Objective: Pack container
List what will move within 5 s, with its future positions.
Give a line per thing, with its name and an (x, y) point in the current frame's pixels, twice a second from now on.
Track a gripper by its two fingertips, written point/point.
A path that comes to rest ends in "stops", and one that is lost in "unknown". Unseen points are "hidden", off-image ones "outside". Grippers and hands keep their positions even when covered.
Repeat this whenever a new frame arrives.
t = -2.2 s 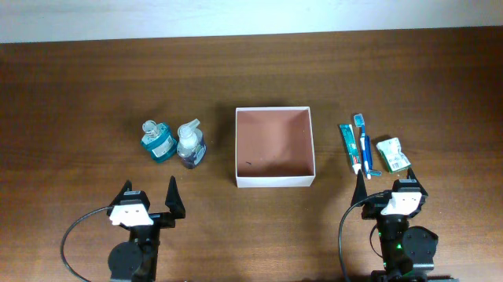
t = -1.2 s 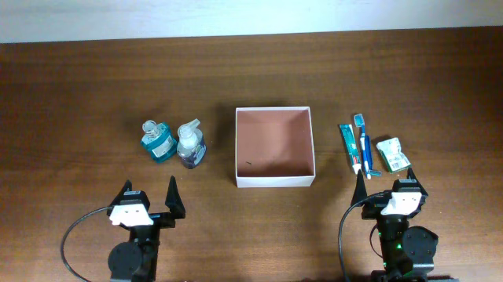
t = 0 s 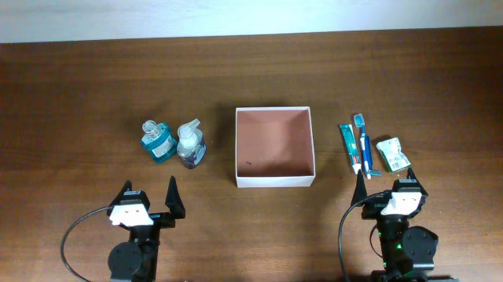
robot's right gripper: (361, 171)/(403, 170) (361, 171)/(403, 170) (361, 171)/(403, 170) (361, 171)/(403, 170) (361, 171)/(403, 170) (361, 171)/(403, 170) (361, 171)/(403, 170) (361, 171)/(403, 170) (361, 171)/(403, 170) (364, 169)/(407, 169) (369, 158)/(413, 160)

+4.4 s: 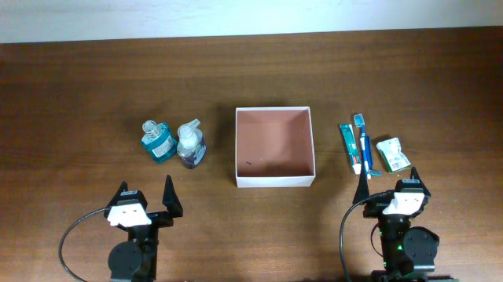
teal toothpaste tube: (351, 148) (351, 148) (351, 148) (351, 148) (351, 148) (351, 148) (352, 148) (346, 144) (313, 122) (297, 134) (289, 140)
robot's right gripper: (364, 169)/(406, 169) (365, 165)/(408, 166) (358, 114)/(400, 112) (336, 134)/(360, 133) (340, 148)/(358, 147) (341, 150)/(357, 150) (345, 150)/(351, 150) (349, 141)/(350, 141) (306, 123)/(307, 123) (289, 135)/(290, 135) (291, 138)/(291, 138)

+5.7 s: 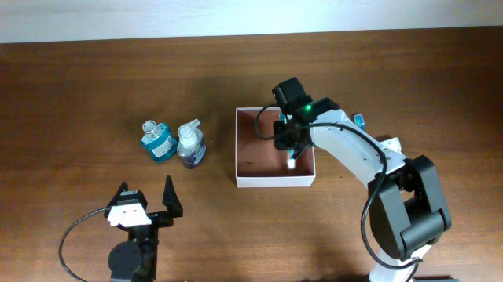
robot's right gripper: (285, 140)/(290, 140) (286, 140)/(297, 139) (338, 112)/(354, 113) (351, 129)/(369, 131) (347, 141)/(365, 142) (349, 144)/(365, 144) (348, 144)/(365, 145) (354, 148)/(371, 151) (354, 149)/(368, 150) (360, 150)/(362, 150) (359, 150)/(362, 150)

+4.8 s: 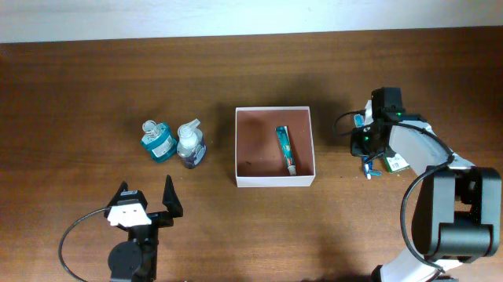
blue and white toothbrush: (363, 145) (362, 146) (362, 146) (361, 146) (359, 146) (358, 146) (358, 148) (359, 152) (356, 127) (345, 119) (313, 117)
robot's right gripper: (360, 149)/(362, 149) (359, 151)/(361, 151) (360, 150)/(360, 150) (360, 145)/(362, 146) (354, 136)/(365, 137) (353, 135)/(364, 136) (357, 134)/(358, 134) (356, 136)/(356, 136) (351, 109)/(351, 109) (346, 106)/(346, 106) (310, 103)/(310, 103)

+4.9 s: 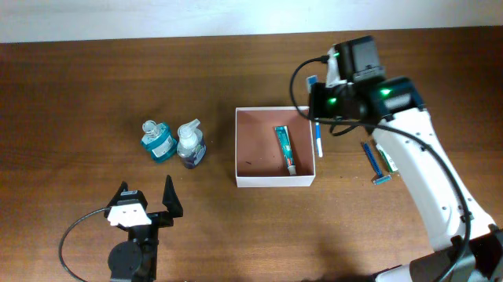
blue and white toothbrush: (316, 115) (293, 126) (296, 139) (297, 144) stops
robot's right gripper: (313, 102)/(313, 102) (291, 112)/(291, 112) (293, 123)/(293, 123) (295, 129)/(295, 129) (289, 130)/(301, 130) (310, 123)/(323, 123) (358, 125)/(376, 127) (360, 157)/(376, 159) (361, 160)/(372, 161) stops

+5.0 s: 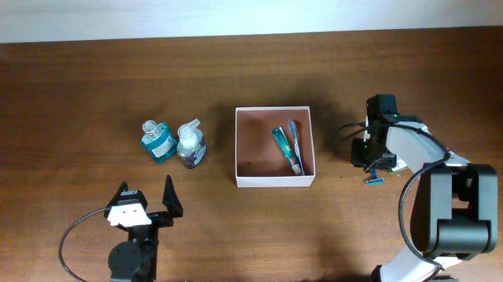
blue disposable razor: (373, 166) (364, 164) (357, 146) (308, 113) (286, 130) (288, 143) (279, 146) (266, 145) stops
robot's right gripper: (359, 163)/(372, 164) (362, 164)/(362, 164) (353, 141)/(354, 141) (297, 110)/(297, 110) (288, 132)/(289, 132) (288, 142)/(288, 142) (283, 145)/(296, 144) (316, 105)/(333, 105) (391, 121)/(410, 129) (385, 144)/(409, 172) (388, 134)/(404, 165)

